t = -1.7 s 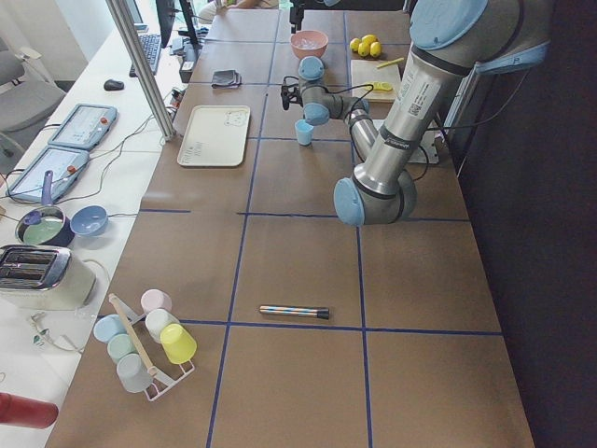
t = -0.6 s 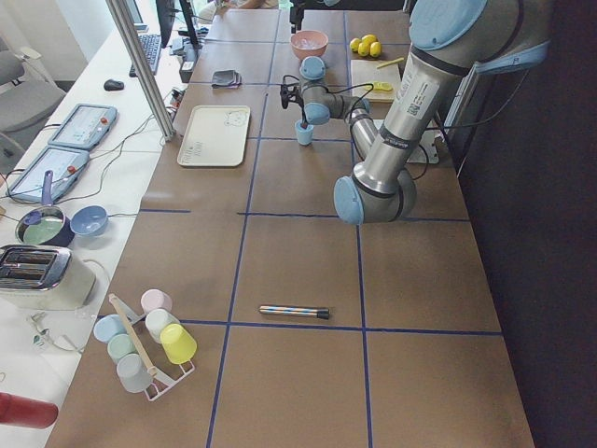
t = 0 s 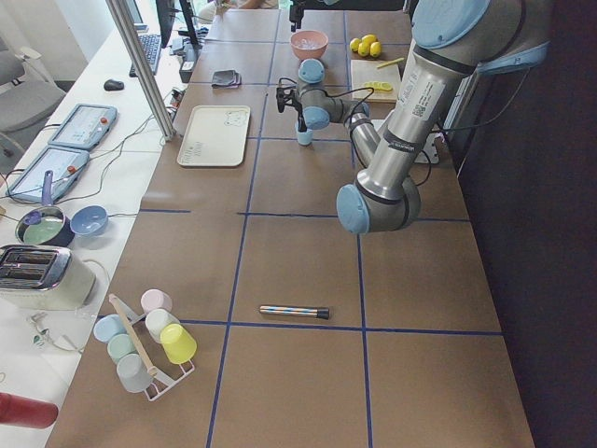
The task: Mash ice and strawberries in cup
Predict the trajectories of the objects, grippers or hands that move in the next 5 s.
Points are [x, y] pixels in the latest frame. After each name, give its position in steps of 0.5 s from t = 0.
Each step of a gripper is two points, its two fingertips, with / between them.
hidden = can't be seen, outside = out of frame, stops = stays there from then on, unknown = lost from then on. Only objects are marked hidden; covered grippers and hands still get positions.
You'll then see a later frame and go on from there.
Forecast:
steel muddler with black tip: [295, 312] [295, 312] [295, 312] [295, 312] [295, 312] [295, 312] [295, 312] [294, 310] [294, 301] [293, 214] [292, 131]
robot's left gripper: [301, 130]/[299, 110] [300, 173]/[301, 152] [291, 241]/[298, 219] [275, 304]/[283, 279] [265, 324]/[272, 297] [267, 325]/[271, 299] [274, 320]/[278, 296] [277, 320]/[280, 302] [276, 304]/[278, 296] [271, 218]/[275, 210] [284, 128]/[288, 122]
robot's right gripper: [295, 35]/[300, 32] [293, 25]/[297, 22] [290, 18]/[293, 14] [290, 18]/[291, 12] [293, 13]/[292, 6] stops

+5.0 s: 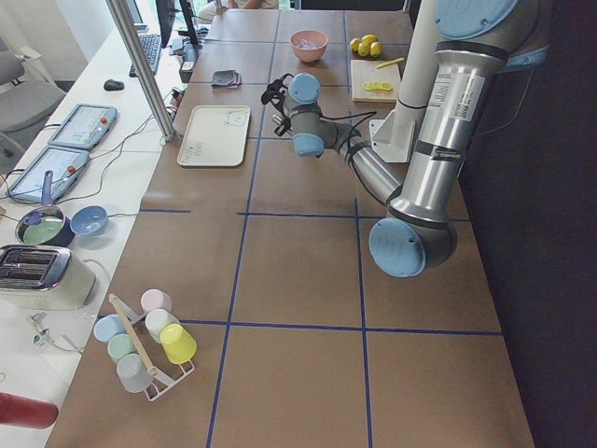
steel muddler with black tip: [292, 133] [290, 108] [290, 91] [294, 95] [298, 102] [300, 109] [299, 110] [293, 105] [287, 101] [280, 110] [274, 168]
robot's left gripper: [282, 134]/[286, 128] [286, 88]/[291, 84] [278, 79]/[284, 76] [288, 84]/[294, 81] [293, 88]/[298, 86] [293, 97]/[299, 95] [295, 100]/[301, 98] [296, 98]/[301, 95] [289, 78]/[295, 75] [269, 93]/[274, 91] [251, 156]/[256, 152]

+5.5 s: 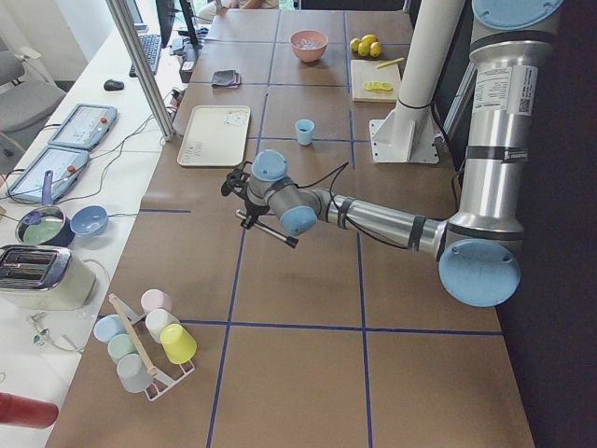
steel muddler with black tip: [267, 229] [279, 263] [291, 297] [294, 308] stops
robot's left gripper: [251, 228]/[255, 222] [276, 282]/[279, 275] [278, 307]/[280, 299] [276, 312]/[278, 304] [276, 310]/[278, 303] [276, 313]/[279, 299] [269, 302]/[276, 277] [260, 297]/[268, 268] [265, 317]/[272, 284] [277, 323]/[282, 288] [275, 320]/[278, 285]

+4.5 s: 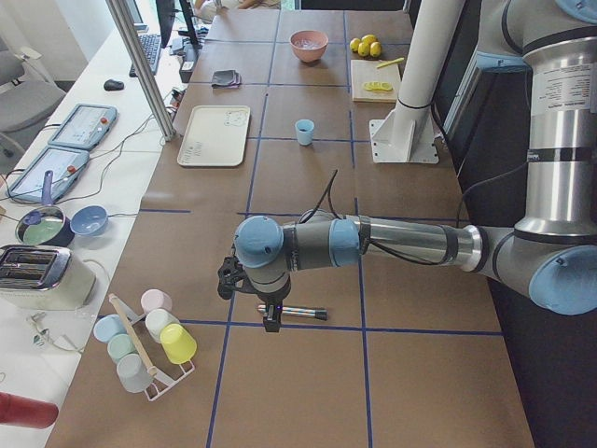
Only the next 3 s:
robot's left gripper: [277, 323]/[282, 288] [275, 320]/[278, 285] [277, 314]/[279, 280] [283, 311]/[286, 278] [295, 318]/[297, 284] [305, 318]/[306, 284] [308, 321]/[309, 287]

